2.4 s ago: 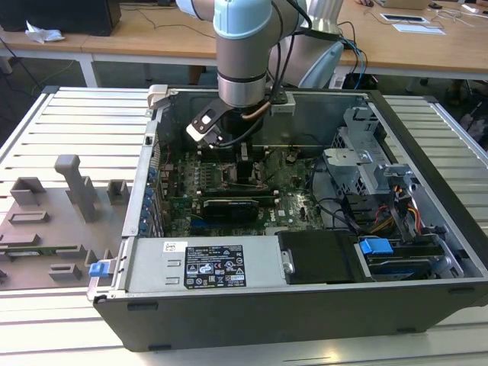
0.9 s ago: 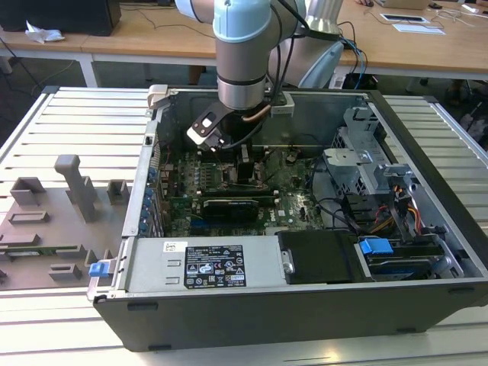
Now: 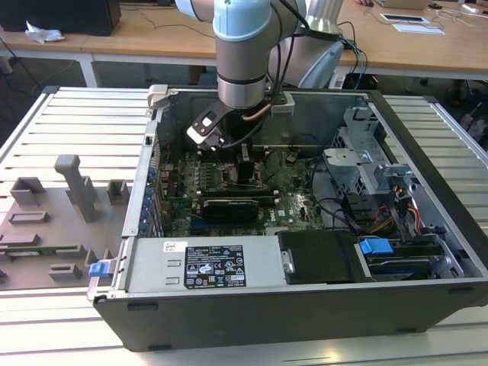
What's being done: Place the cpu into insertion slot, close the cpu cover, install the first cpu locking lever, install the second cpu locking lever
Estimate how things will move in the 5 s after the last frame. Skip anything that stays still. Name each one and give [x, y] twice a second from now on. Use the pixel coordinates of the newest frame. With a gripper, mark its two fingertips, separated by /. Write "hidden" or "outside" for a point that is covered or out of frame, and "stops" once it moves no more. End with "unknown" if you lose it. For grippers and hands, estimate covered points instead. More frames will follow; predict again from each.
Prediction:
gripper: [243, 184]/[240, 167] [244, 181]/[240, 164] [243, 174]/[241, 163] [243, 169]/[242, 160] [243, 161]/[243, 159] [243, 156]/[243, 155] [244, 152]/[244, 151] [244, 147]/[244, 146] [245, 143]/[244, 143] [245, 135]/[245, 134] [246, 130]/[246, 130]

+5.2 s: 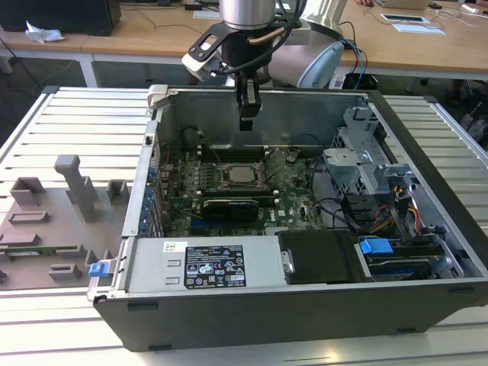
gripper: [246, 130]/[246, 130] [246, 130]/[246, 130] [246, 130]/[246, 130] [246, 130]/[246, 130] [253, 130]/[253, 130] [259, 130]/[259, 130] [266, 130]/[266, 130] [276, 130]/[276, 130] [285, 130]/[285, 130] [296, 130]/[296, 130] [303, 130]/[303, 130]

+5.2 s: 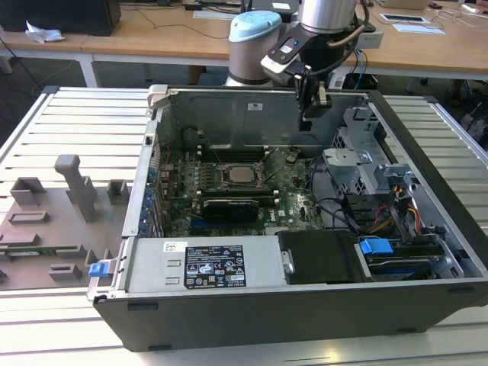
gripper: [304, 130]/[304, 130] [305, 130]/[304, 130] [303, 131]/[303, 130] [304, 132]/[304, 132] [303, 137]/[303, 137] [302, 142]/[302, 142] [300, 146]/[300, 146] [296, 153]/[296, 152] [293, 157]/[293, 157] [287, 160]/[287, 160] [283, 160]/[283, 160]

